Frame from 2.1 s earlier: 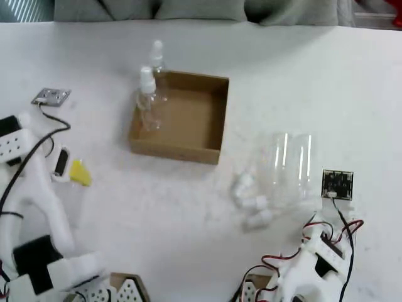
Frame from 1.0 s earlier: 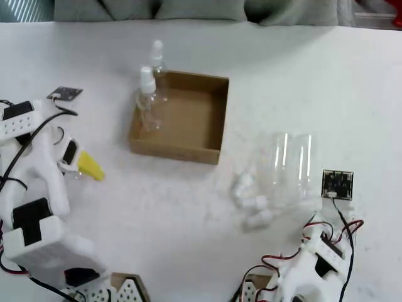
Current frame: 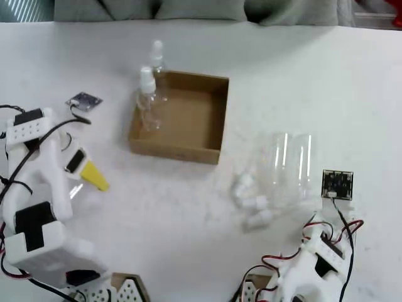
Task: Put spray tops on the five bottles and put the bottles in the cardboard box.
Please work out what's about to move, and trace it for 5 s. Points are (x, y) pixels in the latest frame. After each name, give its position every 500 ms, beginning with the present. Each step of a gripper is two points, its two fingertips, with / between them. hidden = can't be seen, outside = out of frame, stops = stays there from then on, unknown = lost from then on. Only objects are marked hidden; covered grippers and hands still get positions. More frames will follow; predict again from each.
clear plastic bottle: (73, 193) (79, 195) (77, 195) (77, 193) (82, 186) stops
left gripper: (59, 182)/(108, 189) (65, 183)/(110, 198) (68, 183)/(106, 198) (70, 182)/(102, 193) (66, 174)/(99, 171) (68, 172)/(99, 168) stops
right gripper: (319, 217)/(327, 220) (319, 217)/(327, 220) (319, 217)/(327, 220) (319, 217)/(327, 220) (320, 215)/(328, 218) (325, 202)/(334, 205) (317, 175)/(326, 176) (279, 185)/(282, 176) (265, 195)/(262, 179) (253, 196)/(246, 177) (254, 193)/(242, 175)

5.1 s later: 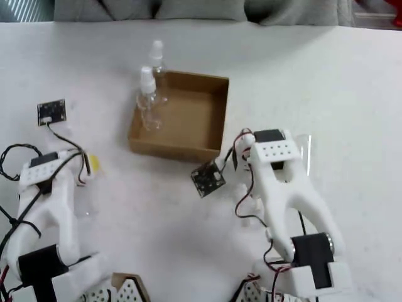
right gripper: (255, 192)/(242, 174) (254, 193)/(247, 180) (256, 168)/(257, 157) (258, 143)/(266, 135) (281, 135)/(293, 131) (335, 153)/(347, 155) (379, 167)/(390, 174) (382, 167)/(393, 171) (384, 167)/(395, 169) (382, 171)/(394, 172) (381, 172)/(393, 173)

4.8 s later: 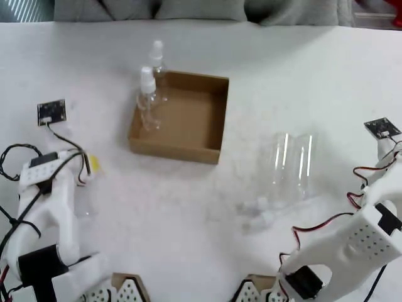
clear plastic bottle: (82, 186) (82, 186) (82, 186) (82, 186) (82, 186) (82, 186) (82, 186) (81, 186) (60, 152) (36, 124) (69, 127)
white spray top: hidden hidden hidden hidden hidden hidden hidden (244, 92) (206, 83) (218, 55) (222, 45)
left gripper: (67, 171)/(97, 167) (67, 171)/(97, 167) (67, 171)/(97, 167) (67, 171)/(97, 167) (67, 171)/(97, 167) (67, 171)/(97, 167) (67, 171)/(97, 167) (66, 171)/(96, 166) (45, 136)/(77, 130) (16, 109)/(53, 98) (54, 110)/(90, 106)
right gripper: (381, 172)/(393, 173) (381, 172)/(393, 173) (384, 169)/(396, 170) (383, 148)/(395, 153) (345, 138)/(358, 141) (307, 129)/(321, 129) (269, 120)/(285, 117) (233, 91)/(254, 89) (193, 79)/(219, 76) (198, 49)/(233, 46) (200, 39)/(237, 37)

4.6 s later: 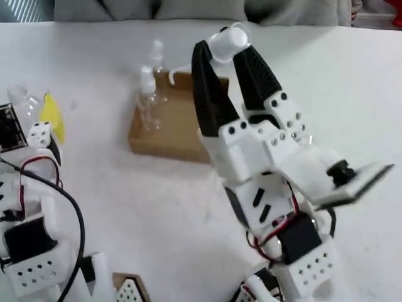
clear plastic bottle: (31, 120) (79, 129) (126, 138) (163, 147) (162, 152) (162, 155) stops
white spray top: (223, 48) (221, 44) (220, 40) (218, 41) (218, 62) (193, 88) (185, 93) (188, 91) (191, 90) (180, 106) (179, 120)
left gripper: (10, 104)/(48, 93) (65, 111)/(101, 109) (120, 118)/(155, 125) (164, 124)/(197, 139) (163, 127)/(196, 142) stops
right gripper: (202, 42)/(237, 39) (200, 38)/(237, 37) (198, 35)/(236, 35) (197, 37)/(235, 37) (198, 57)/(234, 57) (174, 86)/(209, 80) (168, 91)/(200, 84) (170, 87)/(203, 81) (173, 86)/(207, 81) (165, 104)/(191, 98) (164, 119)/(190, 111)

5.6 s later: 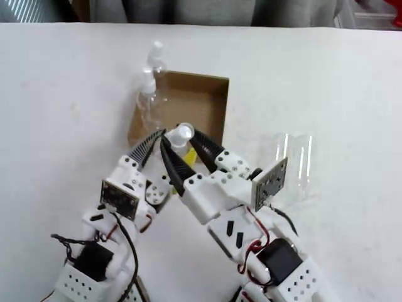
clear plastic bottle: (165, 157) (163, 156) (164, 157) (165, 157) (153, 151) (133, 141) (125, 117) (137, 108) (149, 109) (155, 115) (157, 118)
white spray top: (178, 138) (173, 136) (171, 134) (170, 134) (156, 130) (132, 122) (124, 92) (137, 82) (148, 85) (154, 91) (158, 94)
left gripper: (165, 129)/(197, 145) (163, 128)/(194, 144) (161, 130)/(193, 145) (160, 131)/(195, 144) (145, 125)/(184, 135) (122, 115)/(164, 121) (114, 91)/(155, 96) (126, 84)/(163, 88) (138, 88)/(173, 89) (146, 95)/(179, 96) (150, 98)/(181, 100)
right gripper: (163, 137)/(190, 128) (157, 135)/(183, 125) (154, 142)/(182, 125) (157, 145)/(186, 123) (185, 157)/(214, 139) (227, 179)/(257, 171) (240, 179)/(265, 173) (247, 181)/(275, 172) (249, 183)/(280, 171) stops

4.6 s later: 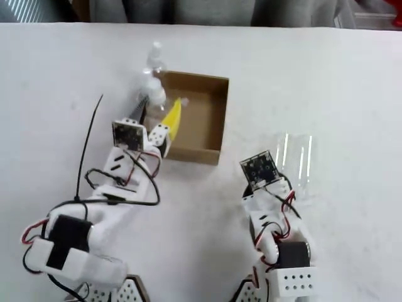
clear plastic bottle: (156, 116) (158, 119) (156, 118) (156, 118) (156, 118) (156, 118) (159, 121) (158, 124) (161, 130) stops
white spray top: (156, 92) (158, 94) (156, 94) (156, 94) (156, 94) (156, 94) (161, 96) (159, 100) (160, 111) stops
clear bottle with spray top: (149, 101) (148, 97) (147, 91) (145, 90) (145, 90) (145, 90) (146, 92) (146, 93) (149, 94) (150, 100) (149, 101)
left gripper: (148, 96)/(180, 98) (151, 99)/(182, 101) (148, 100)/(179, 101) (148, 100)/(178, 101) (148, 100)/(178, 101) (148, 100)/(179, 102) (153, 103)/(184, 108) (151, 106)/(185, 111) (153, 112)/(199, 124) (146, 113)/(193, 126) (143, 115)/(190, 126)

